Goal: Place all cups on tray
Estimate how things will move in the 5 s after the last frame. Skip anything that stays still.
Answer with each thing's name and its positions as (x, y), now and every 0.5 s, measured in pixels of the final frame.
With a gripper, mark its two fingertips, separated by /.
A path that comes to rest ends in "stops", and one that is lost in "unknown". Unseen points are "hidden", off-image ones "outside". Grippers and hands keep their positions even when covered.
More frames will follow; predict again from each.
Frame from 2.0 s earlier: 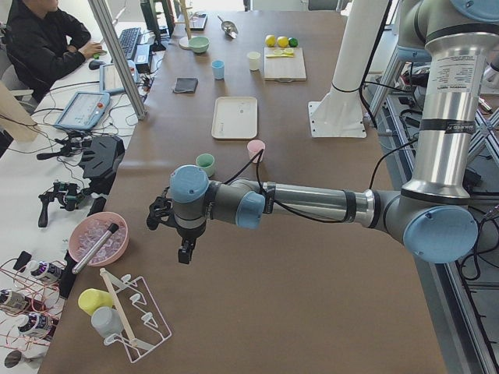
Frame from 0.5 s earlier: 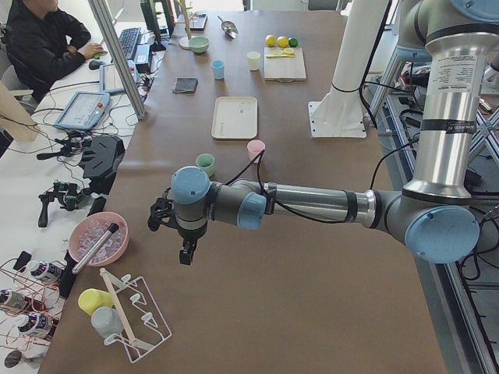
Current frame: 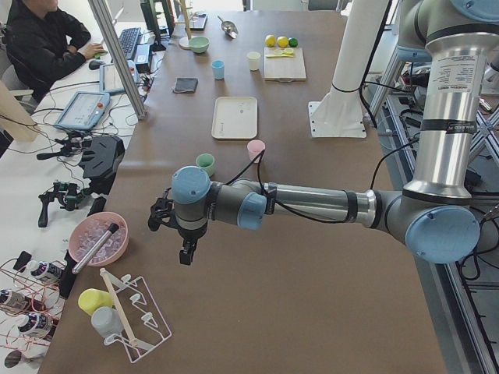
pale yellow cup: (253, 61) (253, 61) (253, 61) (253, 61) (253, 61) (253, 61) (253, 61) (253, 61) (253, 60) (251, 62) (247, 70)
robot's left gripper: (189, 259)/(198, 233) (189, 258)/(197, 231) (184, 239)/(194, 214) (186, 230)/(194, 205) (183, 225)/(192, 201) (183, 223)/(192, 199) (183, 222)/(192, 198) (183, 221)/(192, 197) (183, 222)/(192, 198) (183, 221)/(192, 197) (184, 213)/(192, 189)
robot's right gripper: (245, 13)/(246, 7) (245, 13)/(245, 7) (237, 11)/(237, 5) (233, 28)/(231, 22) (240, 45)/(238, 40) (251, 52)/(248, 45) (254, 56)/(251, 49) (254, 59)/(252, 53) (252, 59)/(251, 58) (250, 56)/(250, 56) (243, 61)/(243, 60)

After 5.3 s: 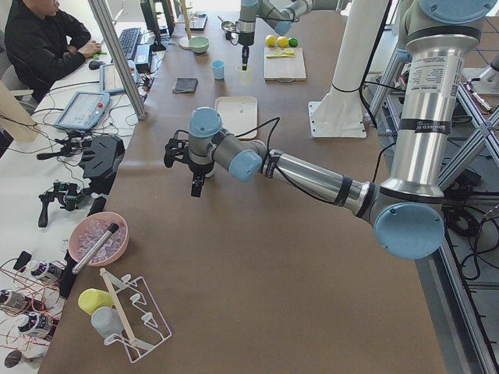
pale yellow cup: (244, 75) (243, 83) (243, 90) (242, 94) (242, 96) stops
pink cup: hidden hidden (256, 151) (256, 151) (256, 151) (256, 151) (256, 151) (256, 151) (256, 151) (255, 147) (250, 134)
robot's left gripper: (197, 194)/(202, 172) (218, 170)/(220, 149) (224, 162)/(226, 142) (223, 159)/(226, 139) (229, 157)/(231, 137) (244, 154)/(244, 136) (252, 156)/(253, 141) (251, 160)/(252, 147) (255, 161)/(256, 150) (256, 155)/(256, 154) (250, 141)/(250, 140)
robot's right gripper: (244, 73)/(244, 72) (241, 86)/(241, 86) (240, 92)/(241, 92) (240, 96)/(240, 96) (239, 97)/(240, 92) (233, 85)/(234, 78) (227, 74)/(229, 68) (223, 68)/(226, 63) (221, 63)/(224, 58) (219, 58)/(223, 54) (219, 51)/(222, 46)

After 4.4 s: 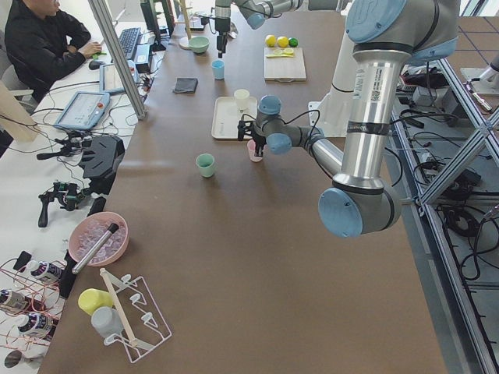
pink cup: (256, 150) (251, 137) (250, 122) (250, 115) (249, 116) (248, 118) (246, 120) stops
robot's left gripper: (256, 158)/(257, 153) (252, 146)/(252, 146) (248, 125)/(248, 124) (251, 119)/(251, 119) (250, 122)/(250, 121) (248, 125)/(248, 125) (244, 126)/(244, 125) (243, 128)/(242, 120) (242, 129)/(241, 115) (240, 129)/(239, 115) (238, 128)/(237, 114)
robot's right gripper: (220, 60)/(223, 56) (218, 52)/(222, 47) (219, 53)/(221, 47) (218, 55)/(220, 48) (218, 57)/(220, 49) (218, 59)/(220, 51) (218, 60)/(220, 52) (217, 61)/(219, 53) (219, 68)/(220, 60) (219, 69)/(219, 65) (216, 66)/(216, 66)

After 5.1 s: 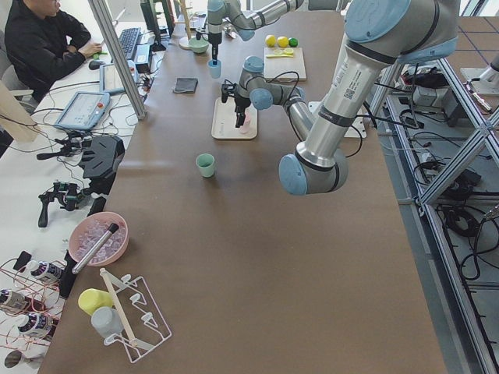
blue cup: (214, 69) (211, 67) hidden hidden hidden hidden hidden (225, 99) stops
robot's left gripper: (237, 128)/(236, 114) (227, 128)/(228, 113) (211, 133)/(215, 118) (205, 135)/(208, 119) (204, 138)/(207, 122) (203, 147)/(208, 131) (195, 161)/(202, 146) (189, 174)/(196, 159) (191, 174)/(198, 160) (199, 177)/(205, 162) (205, 174)/(208, 167)
robot's right gripper: (215, 66)/(215, 66) (210, 65)/(210, 65) (214, 80)/(214, 80) (223, 93)/(223, 93) (225, 95)/(225, 95) (218, 91)/(219, 86) (213, 82)/(215, 75) (209, 75)/(212, 69) (206, 71)/(210, 65) stops

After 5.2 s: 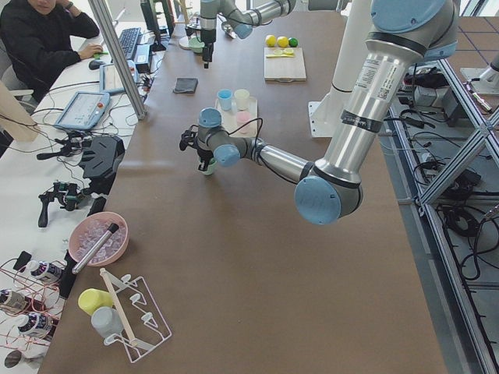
green cup: (207, 164) (212, 144) (218, 124) (220, 118) (221, 117) (221, 120) stops
robot's left gripper: (205, 170)/(205, 170) (201, 152)/(201, 152) (215, 129)/(215, 128) (223, 120)/(223, 120) (221, 124)/(221, 124) (222, 127)/(222, 127) (222, 129)/(222, 124) (204, 127)/(207, 113) (173, 143)/(183, 128) (165, 184)/(176, 167) (170, 228)/(179, 206)
robot's right gripper: (206, 70)/(210, 64) (207, 70)/(210, 64) (207, 69)/(211, 63) (207, 68)/(211, 62) (207, 68)/(211, 61) (207, 68)/(211, 61) (207, 68)/(211, 61) (206, 63)/(210, 57) (215, 46)/(217, 39) (226, 24)/(226, 16) (235, 15)/(234, 8)

